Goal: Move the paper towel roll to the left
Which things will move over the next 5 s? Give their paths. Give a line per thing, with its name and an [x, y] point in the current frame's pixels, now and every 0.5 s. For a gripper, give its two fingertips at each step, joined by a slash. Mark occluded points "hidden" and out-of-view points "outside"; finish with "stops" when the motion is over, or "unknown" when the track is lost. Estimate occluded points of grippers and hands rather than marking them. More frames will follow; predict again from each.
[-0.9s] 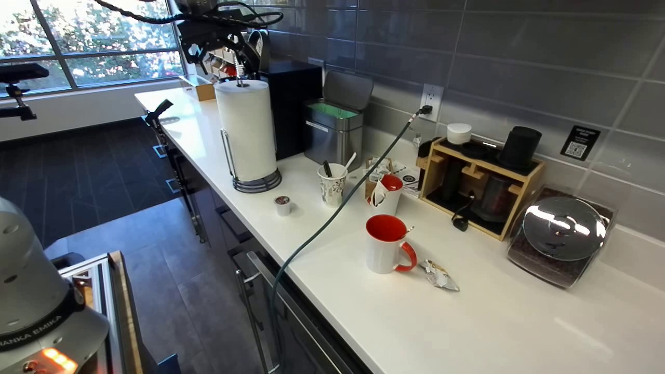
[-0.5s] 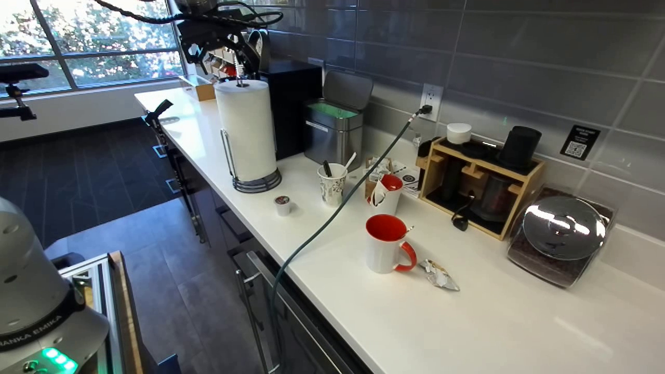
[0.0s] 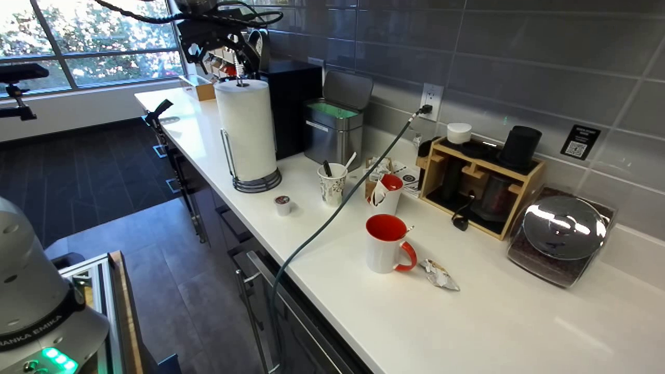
white paper towel roll on wire holder: [248, 135] [248, 135] [248, 135] [248, 135] [248, 135] [248, 135] [249, 135] [250, 135] [250, 135] [248, 134] [233, 132]
gripper: [239, 63]/[208, 73] [239, 63]/[208, 73] [242, 64]/[211, 74] [244, 65]/[214, 75] [250, 69]/[220, 79] [250, 75]/[223, 85] [243, 76]/[229, 80] [243, 79]/[239, 81] [248, 79]/[230, 84] [242, 82]/[239, 82] [222, 79]/[220, 79]

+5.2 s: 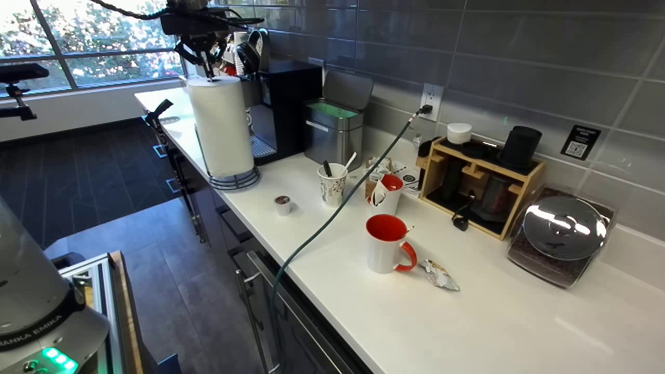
white paper towel roll on wire holder: [222, 131] [211, 122] [188, 121] [179, 120] [171, 120] [161, 117] [167, 105] [175, 96] [178, 98] [188, 98] [194, 106]
gripper: [213, 77]/[210, 77] [204, 69]/[201, 69] [173, 66]/[171, 66] [150, 58]/[147, 58] [151, 61]/[148, 61] [141, 68]/[139, 69] [143, 47]/[141, 48] [160, 47]/[158, 47] [162, 49]/[160, 50] [172, 51]/[171, 52] [178, 48]/[169, 51]

